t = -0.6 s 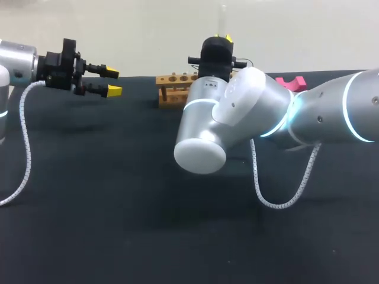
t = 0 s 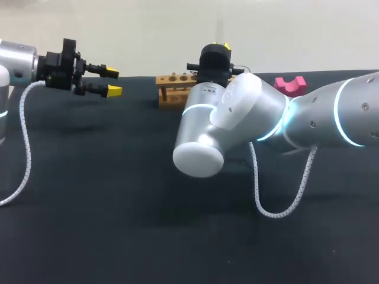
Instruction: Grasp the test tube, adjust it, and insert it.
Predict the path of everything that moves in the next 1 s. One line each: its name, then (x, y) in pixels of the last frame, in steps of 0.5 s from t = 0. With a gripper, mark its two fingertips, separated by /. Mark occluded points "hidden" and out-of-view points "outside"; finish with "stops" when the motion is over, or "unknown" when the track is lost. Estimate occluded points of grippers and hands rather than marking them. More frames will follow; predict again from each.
clear glass test tube: (219, 49) (217, 57) (216, 64)
robot's right gripper: (218, 46)/(225, 47) (216, 55)/(223, 56) (215, 61)/(223, 62)

